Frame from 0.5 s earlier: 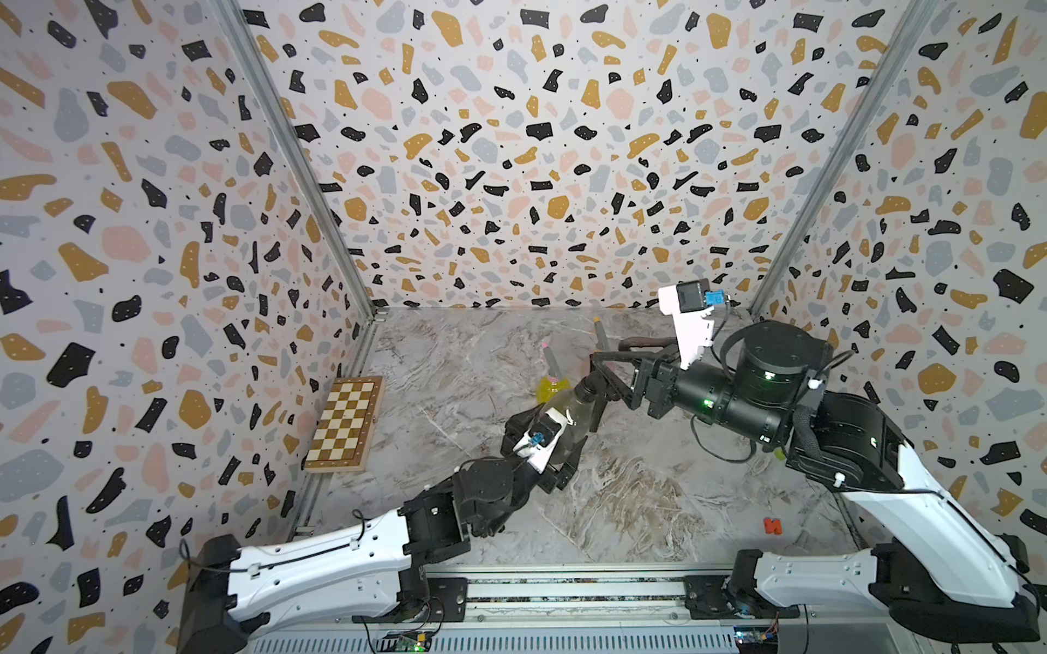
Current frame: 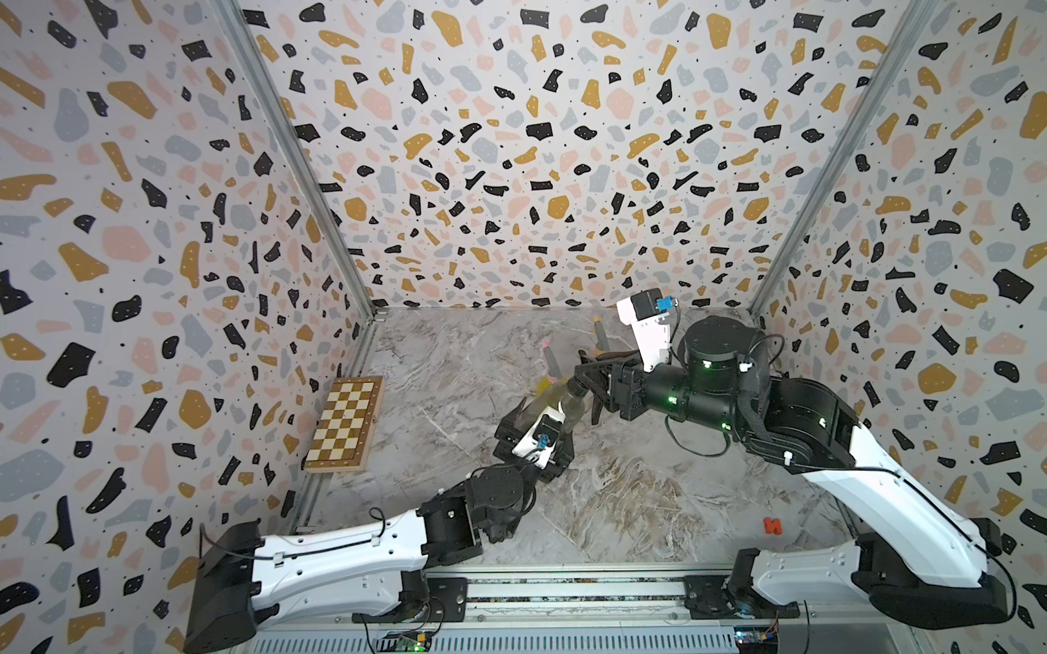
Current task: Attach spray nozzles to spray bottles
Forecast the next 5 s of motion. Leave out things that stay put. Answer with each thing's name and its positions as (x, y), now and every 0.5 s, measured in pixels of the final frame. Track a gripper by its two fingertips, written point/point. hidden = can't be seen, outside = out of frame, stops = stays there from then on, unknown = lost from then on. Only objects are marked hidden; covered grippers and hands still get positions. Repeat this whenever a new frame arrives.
grey translucent spray bottle: (551, 417) (570, 419) (589, 422) (600, 421) (591, 422) stops
black spray nozzle: (589, 383) (601, 388) (612, 393) (618, 395) (604, 395) stops
robot's left gripper: (528, 401)/(568, 423) (524, 403)/(565, 423) (533, 414)/(579, 447) (487, 425)/(530, 456) (478, 427)/(522, 455) (475, 426)/(520, 454) (429, 381)/(478, 377) (405, 388)/(448, 383) (396, 386)/(438, 380) (412, 407)/(452, 406) (407, 411)/(449, 408)
robot's right gripper: (576, 370)/(593, 364) (584, 377)/(589, 375) (619, 372)/(625, 370) (616, 401)/(621, 398) (602, 403)/(609, 400) (598, 404)/(628, 393) (622, 378)/(665, 375) (652, 368)/(695, 376) (661, 368)/(705, 379) (666, 373)/(708, 381) (679, 355)/(723, 364)

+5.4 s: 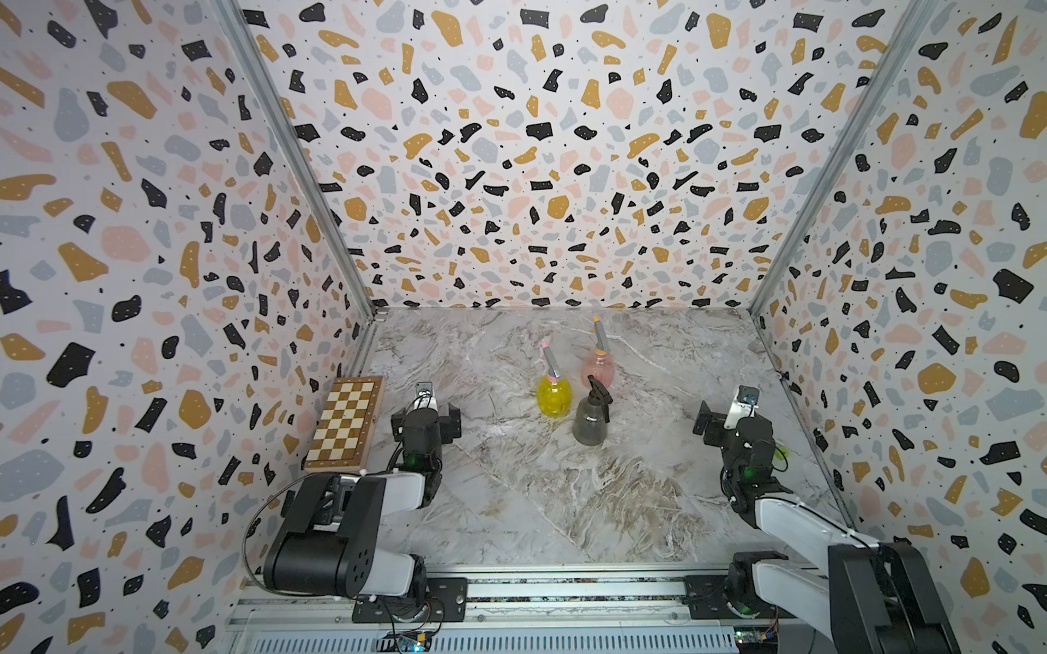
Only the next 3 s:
robot's left gripper: (406, 410)/(448, 407) (406, 410)/(448, 407) (406, 410)/(448, 407) (406, 410)/(448, 407) (406, 410)/(448, 407) (389, 346)/(438, 343) (417, 420)/(458, 421)
robot's right gripper: (704, 404)/(747, 411) (683, 401)/(723, 401) stops

